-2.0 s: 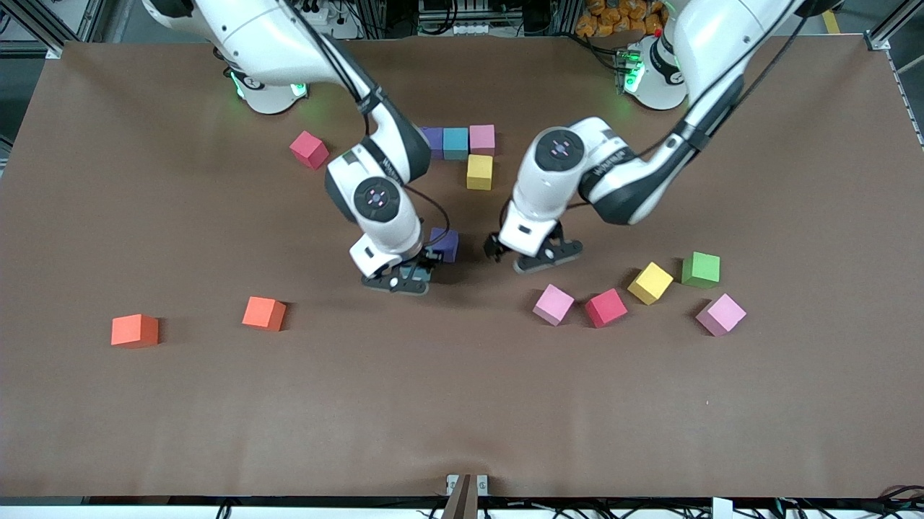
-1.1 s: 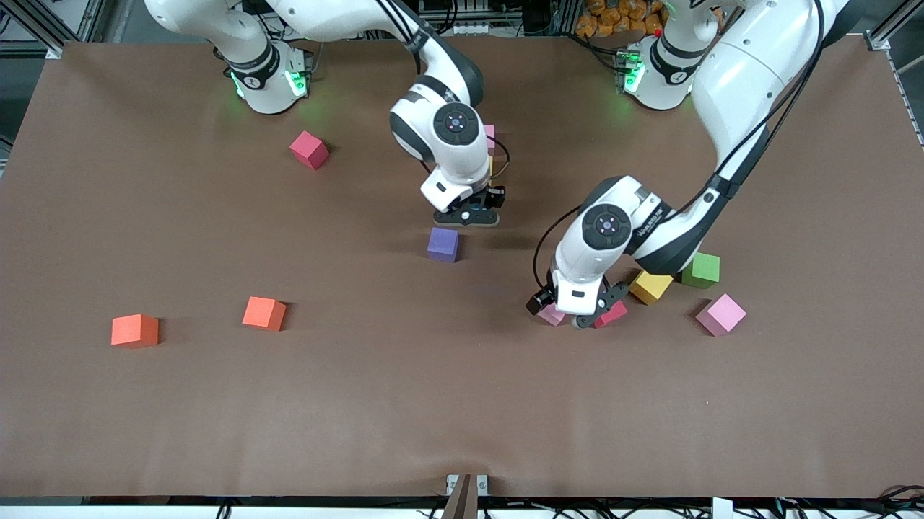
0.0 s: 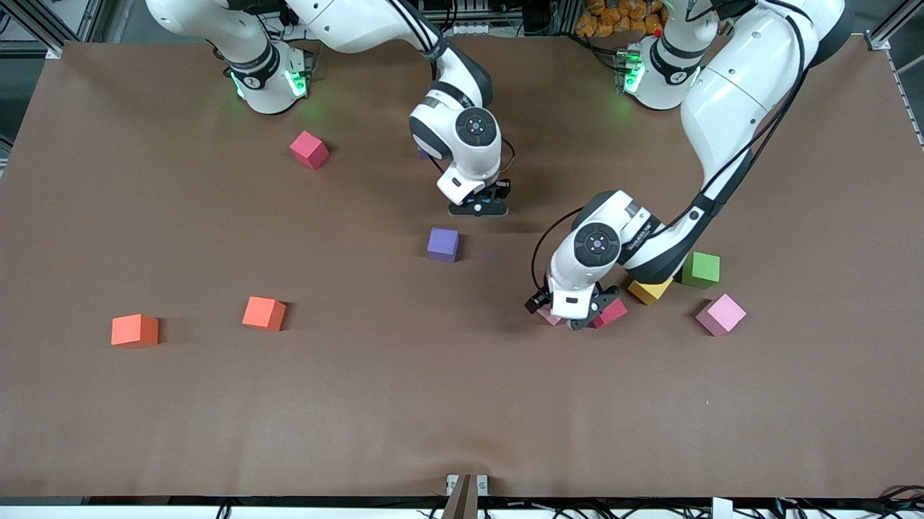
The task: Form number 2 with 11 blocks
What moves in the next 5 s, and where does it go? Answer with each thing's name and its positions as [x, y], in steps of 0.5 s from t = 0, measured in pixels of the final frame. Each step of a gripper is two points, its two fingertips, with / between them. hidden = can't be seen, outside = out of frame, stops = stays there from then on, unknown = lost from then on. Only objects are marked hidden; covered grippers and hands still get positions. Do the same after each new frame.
pink block: [553, 304] [553, 304] [553, 304] [553, 304] [553, 304] [538, 285] [522, 265] [508, 247] [505, 240] [515, 244] [521, 248]
robot's left gripper: [535, 306]/[563, 282] [535, 312]/[563, 288] [536, 313]/[563, 289] [541, 315]/[562, 296] [543, 314]/[560, 300] [531, 294]/[548, 279] [512, 271]/[528, 254] [501, 256]/[514, 236] [499, 245]/[510, 224] [511, 254]/[520, 232] [516, 257]/[525, 235]
robot's right gripper: [469, 200]/[490, 200] [471, 196]/[491, 196] [469, 197]/[490, 197] [464, 194]/[498, 195] [465, 196]/[500, 196] [463, 202]/[499, 203] [432, 226]/[469, 230] [418, 248]/[456, 254] [419, 247]/[456, 253] [426, 245]/[455, 249] [427, 240]/[449, 247]

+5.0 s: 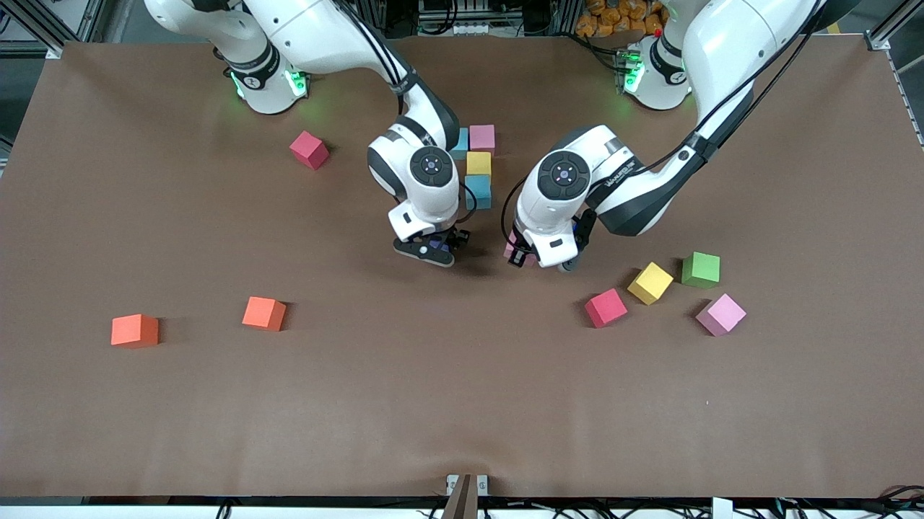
pink block: [521, 248] [520, 246] [519, 245] [518, 244] [518, 244] [509, 235] [487, 215] [453, 198] [444, 189] stops
purple block: [439, 241] [436, 232] [434, 222] [429, 217] [404, 231] [358, 257] [326, 271] [326, 270] [312, 269] [295, 265] [285, 262]
robot's left gripper: [516, 257]/[525, 235] [515, 255]/[524, 233] [514, 254]/[524, 232] [513, 252]/[523, 231] [513, 252]/[523, 230] [511, 250]/[522, 229] [483, 225]/[490, 203] [447, 208]/[448, 186] [439, 198]/[438, 177] [443, 201]/[443, 181] [440, 194]/[441, 174]
robot's right gripper: [427, 241]/[449, 248] [429, 223]/[446, 236] [435, 207]/[447, 224] [426, 206]/[435, 224] [397, 222]/[408, 240] [344, 253]/[357, 271] [317, 266]/[333, 282] [317, 264]/[336, 277] [298, 268]/[321, 274] [281, 267]/[305, 267] [272, 264]/[296, 264]

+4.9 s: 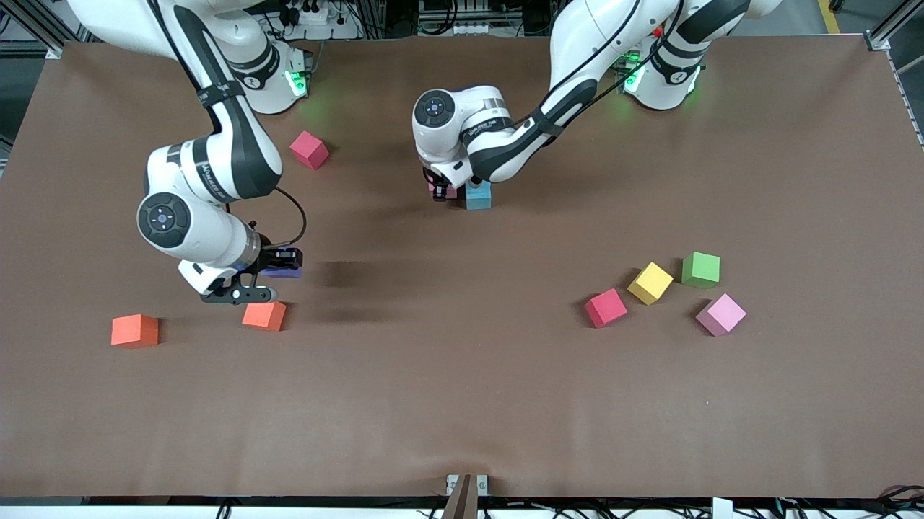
purple block: [284, 262] [286, 262] [288, 262] [290, 262] [290, 262] [295, 262] [316, 251] [329, 232] [317, 197] [297, 174] [276, 179]
robot's right gripper: [271, 265]/[295, 264] [273, 265]/[297, 265] [276, 265]/[300, 264] [278, 265]/[303, 264] [280, 265]/[304, 264] [282, 265]/[306, 264] [310, 259]/[334, 255] [318, 236]/[342, 226] [308, 204]/[328, 187] [283, 192]/[300, 171] [264, 198]/[280, 176]

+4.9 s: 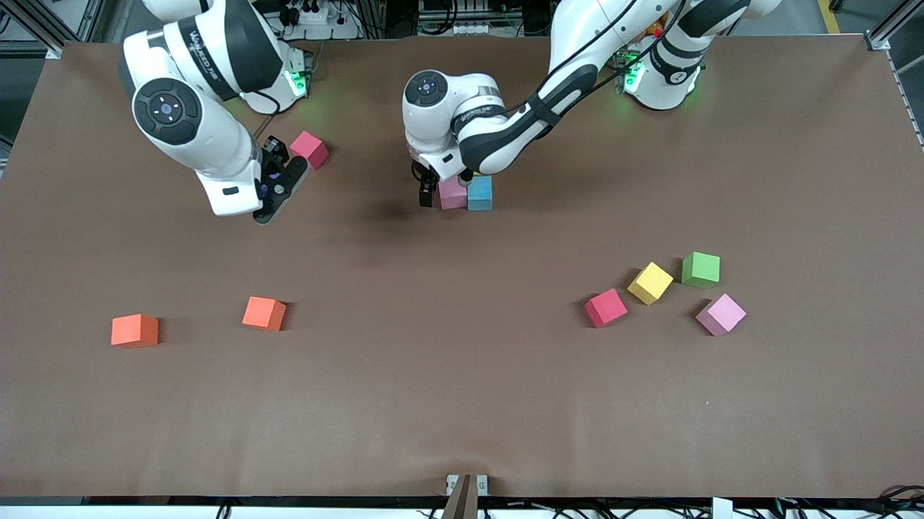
purple block: [277, 179] [274, 179] [298, 185] [349, 196] [380, 193] [403, 193] [413, 193] [419, 191] [422, 190] stops
robot's left gripper: [428, 203]/[433, 170] [430, 206]/[436, 173] [450, 229]/[461, 194] [502, 269]/[530, 240] [548, 292]/[582, 272] [592, 306]/[630, 292] [598, 308]/[635, 294] [591, 314]/[626, 297] stops
robot's right gripper: [265, 198]/[281, 176] [262, 199]/[277, 176] [276, 203]/[289, 179] [344, 202]/[349, 177] [381, 203]/[381, 181] [408, 202]/[405, 182] [417, 205]/[414, 186] [422, 202]/[421, 182] [425, 202]/[424, 183] stops

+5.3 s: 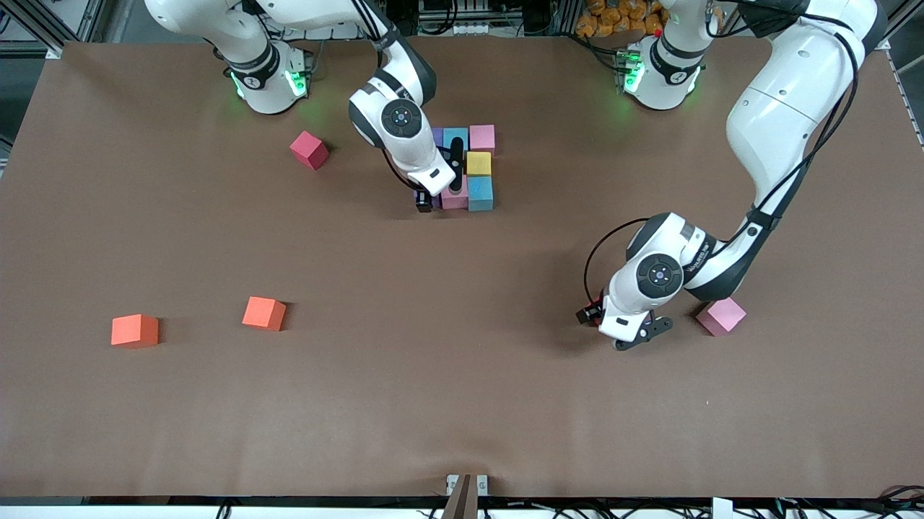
red block: [603, 307] [599, 306] [587, 306] [543, 287] [495, 265] [447, 244] [435, 236] [431, 230] stops
robot's left gripper: [588, 317]/[619, 302] [583, 316]/[614, 302] [574, 315]/[596, 306] [522, 296]/[546, 291] [459, 259]/[484, 259] [424, 241]/[448, 241] [419, 234]/[443, 234] [414, 227]/[438, 226] stops
robot's right gripper: [428, 205]/[429, 179] [427, 210]/[429, 177] [417, 211]/[421, 175] [377, 233]/[389, 195] [270, 292]/[300, 260] [220, 324]/[258, 309] [215, 326]/[253, 328] [235, 320]/[272, 325] [234, 318]/[271, 321] [240, 313]/[273, 317] [253, 312]/[275, 314]

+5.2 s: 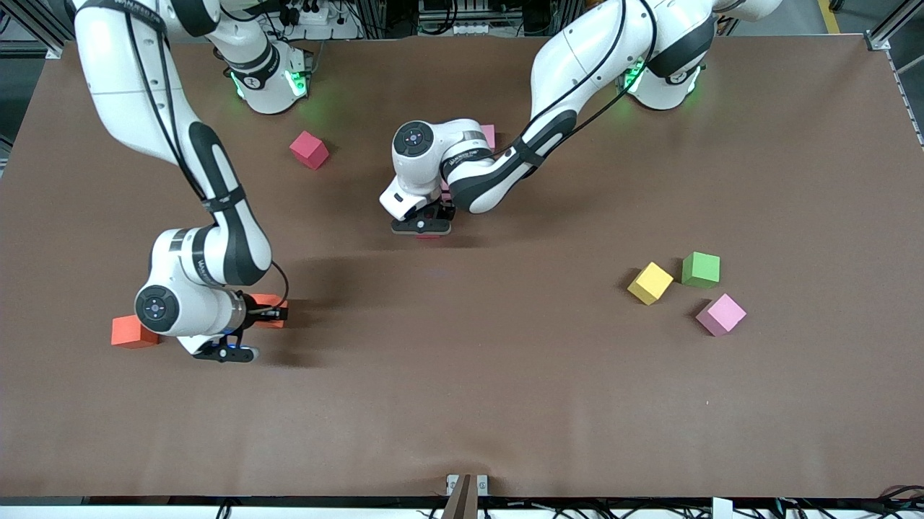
orange block: [266, 311] [287, 314] [294, 315] [303, 312] [319, 306] [328, 300] [337, 294] [341, 291] [341, 291] [360, 286] [388, 278]
robot's left gripper: [415, 222]/[437, 222] [417, 220]/[440, 220] [418, 219]/[440, 219] [418, 219]/[440, 218] [416, 217]/[438, 217] [414, 216]/[438, 216] [408, 215]/[443, 215] [404, 218]/[440, 218] [418, 231]/[458, 229] [518, 274]/[561, 272] [589, 280]/[631, 290]
robot's right gripper: [259, 312]/[282, 313] [287, 316]/[310, 316] [286, 319]/[310, 319] [294, 317]/[317, 316] [311, 311]/[334, 309] [320, 304]/[343, 302] [327, 297]/[350, 296] [332, 295]/[355, 293] [331, 295]/[355, 293] [345, 290]/[368, 290] [395, 270]/[418, 269]

